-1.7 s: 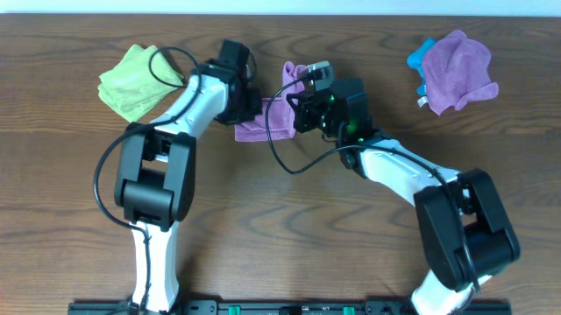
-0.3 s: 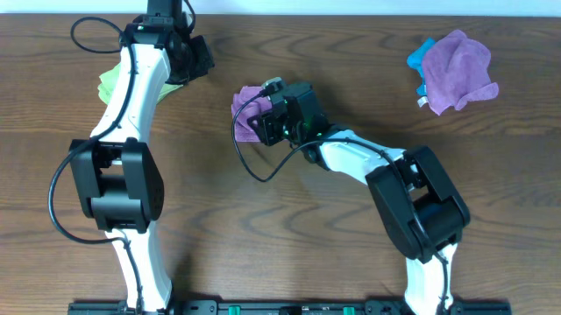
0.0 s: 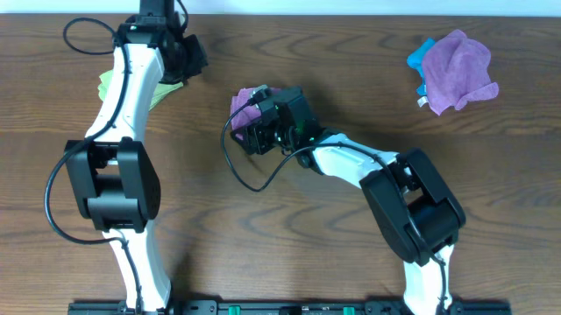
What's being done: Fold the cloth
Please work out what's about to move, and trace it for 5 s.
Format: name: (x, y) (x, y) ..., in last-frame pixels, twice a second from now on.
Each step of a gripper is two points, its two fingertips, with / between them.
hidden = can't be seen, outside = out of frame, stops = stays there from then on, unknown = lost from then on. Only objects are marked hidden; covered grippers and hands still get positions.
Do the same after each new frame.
folded purple cloth: (262, 114) (263, 114) (263, 115) (263, 115) (263, 115) (263, 115) (264, 114) (269, 112) (242, 78) (204, 40) (186, 52)
robot's left gripper: (199, 67)/(199, 66) (173, 64)/(191, 55) (170, 66)/(203, 47) (180, 85)/(212, 63) (208, 125)/(235, 102) (233, 143)/(256, 120) (238, 142)/(263, 120) (250, 126)/(263, 117) (258, 105)/(259, 105) (188, 41)/(189, 41) (148, 45)/(148, 44)
robot's right gripper: (231, 135)/(250, 125) (236, 136)/(264, 123) (285, 124)/(313, 113) (357, 169)/(389, 158) (364, 228)/(398, 220) stops

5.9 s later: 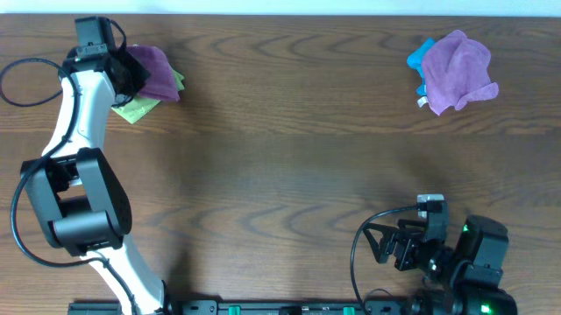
folded purple cloth: (153, 74) (147, 82) (144, 88) (143, 88) (143, 88) (144, 86) (142, 84) (139, 83) stops
robot's left gripper: (135, 82)/(136, 81) (111, 104)/(131, 84) (98, 101)/(120, 77) (100, 81)/(109, 72) (130, 69)/(130, 68) (131, 67)/(132, 67) (135, 72)/(135, 72) (131, 65)/(131, 65) (123, 72)/(124, 72) (104, 123)/(147, 106) (93, 163)/(142, 146)

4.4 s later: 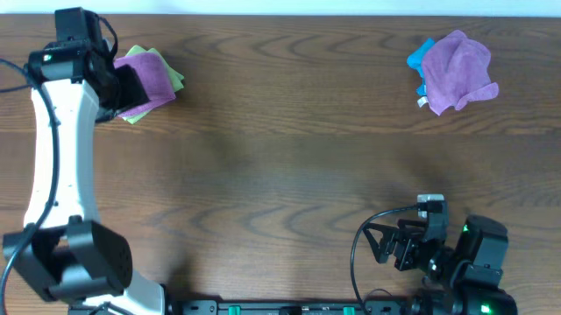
robot's left gripper: (114, 108)/(141, 97) (95, 162)/(143, 146) (82, 190)/(135, 172) (123, 220)/(169, 211) (138, 228)/(183, 224) (147, 223)/(191, 227) stops
robot's right gripper: (365, 226)/(397, 223) (365, 226)/(397, 223) (365, 226)/(397, 223) (365, 226)/(397, 224) (365, 226)/(397, 223) (365, 226)/(397, 224) (365, 226)/(397, 223) (365, 226)/(397, 223) (364, 210)/(401, 200) (369, 218)/(411, 203) (376, 215)/(419, 202)

